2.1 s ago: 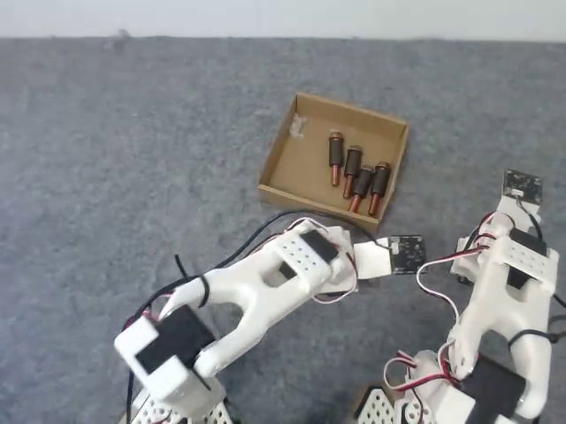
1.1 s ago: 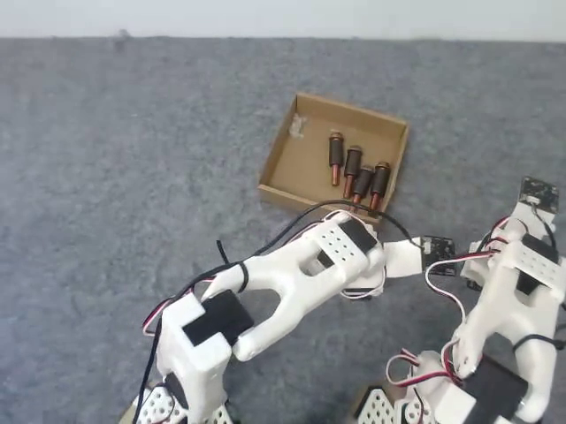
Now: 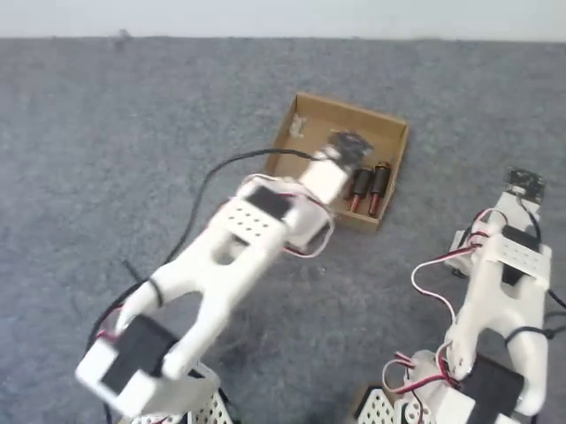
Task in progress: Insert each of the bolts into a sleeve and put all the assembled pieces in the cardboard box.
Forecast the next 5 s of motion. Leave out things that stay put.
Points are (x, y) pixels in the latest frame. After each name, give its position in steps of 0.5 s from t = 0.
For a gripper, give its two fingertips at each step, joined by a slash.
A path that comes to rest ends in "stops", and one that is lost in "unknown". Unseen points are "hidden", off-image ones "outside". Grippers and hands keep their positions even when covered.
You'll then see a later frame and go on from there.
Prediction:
copper bolt: hidden hidden hidden (187, 185) (187, 183) (188, 183) (189, 179) (189, 170) (189, 160) (202, 157) (234, 163)
black sleeve: hidden hidden hidden (378, 119) (291, 181) (281, 220) (280, 215) (278, 221) (277, 226) stops
left gripper: (292, 220)/(301, 225) (209, 195)/(219, 197) (181, 186)/(192, 186) (180, 185)/(192, 185) (181, 181)/(192, 181) (182, 180)/(194, 180) (183, 176)/(195, 176) (183, 167)/(195, 167) (183, 158)/(195, 157) (196, 154)/(208, 154) (227, 158)/(241, 160)
right gripper: (465, 259)/(479, 262) (440, 232)/(454, 235) (413, 193)/(427, 193) (370, 121)/(386, 120) (286, 185)/(300, 179) (275, 226)/(289, 217) (273, 221)/(288, 213) (272, 226)/(287, 218) (270, 232)/(285, 224) stops

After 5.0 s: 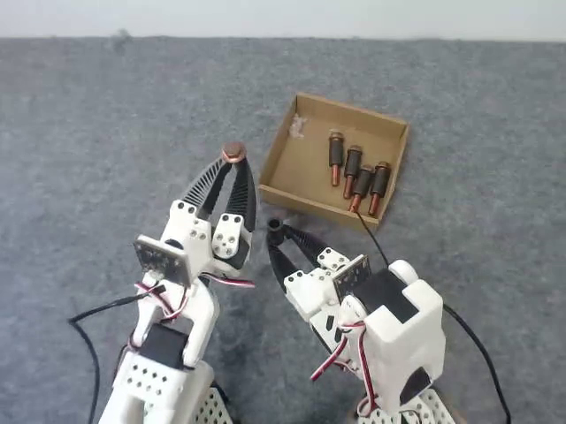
copper bolt: (234, 163) (255, 131) (262, 152) (270, 174) (275, 188) (274, 187) (270, 187) (269, 191) (271, 194) (273, 196) (273, 199)
left gripper: (227, 158)/(241, 160) (248, 125)/(261, 127) (255, 147)/(268, 149) (263, 169)/(275, 171) (267, 182)/(280, 184) (267, 181)/(279, 183) (263, 181)/(275, 183) (262, 186)/(274, 187) (264, 189)/(277, 191) (267, 193)/(279, 194) (266, 195)/(279, 197)

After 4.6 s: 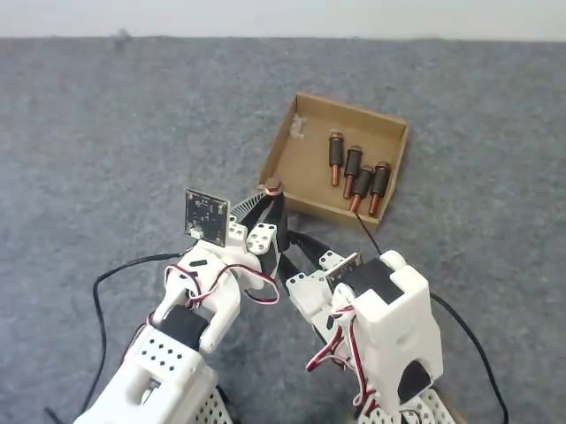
copper bolt: (273, 197) (273, 199) (267, 199) (272, 212) (278, 218) (281, 218) (283, 224) (284, 232) (285, 231) (290, 226) (294, 220)
black sleeve: (279, 234) (279, 234) (279, 234) (281, 233) (283, 232) (284, 232) (284, 233) (284, 235) (285, 234) (290, 228) (294, 223)
left gripper: (267, 193)/(279, 195) (266, 196)/(278, 197) (259, 195)/(272, 196) (265, 208)/(278, 210) (270, 213)/(284, 215) (274, 212)/(303, 218) (271, 215)/(309, 224) (258, 215)/(295, 222) (233, 198)/(267, 196) (207, 206)/(230, 203) (181, 213)/(193, 210)
right gripper: (272, 240)/(287, 233) (272, 240)/(287, 233) (272, 240)/(287, 233) (275, 239)/(290, 232) (276, 238)/(291, 231) (277, 238)/(292, 231) (277, 238)/(292, 231) (277, 238)/(293, 231) (279, 237)/(294, 230) (283, 232)/(298, 225) (288, 227)/(303, 220)

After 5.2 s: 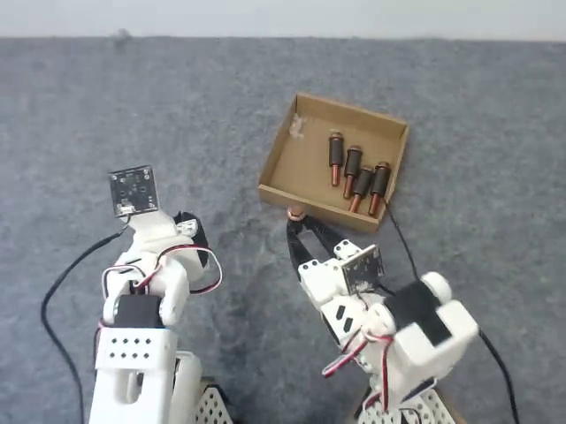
copper bolt: (295, 219) (305, 216) (322, 201) (328, 194) (334, 183) (334, 162) (322, 166) (318, 167) (325, 165) stops
black sleeve: (295, 222) (305, 219) (322, 203) (328, 196) (334, 183) (336, 156) hidden (314, 159) hidden (325, 155) (325, 155)
left gripper: (176, 216)/(186, 212) (169, 224)/(179, 220) (164, 238)/(174, 234) (167, 246)/(177, 243) (170, 254)/(180, 252) (171, 261)/(181, 259) (172, 269)/(183, 268) stops
right gripper: (289, 226)/(304, 219) (298, 224)/(313, 217) (314, 209)/(330, 203) (320, 200)/(336, 196) (326, 188)/(342, 184) (327, 165)/(342, 161) (314, 159)/(329, 156) (308, 159)/(325, 156) (316, 163)/(337, 159) (343, 196)/(362, 192) (368, 240)/(386, 237)

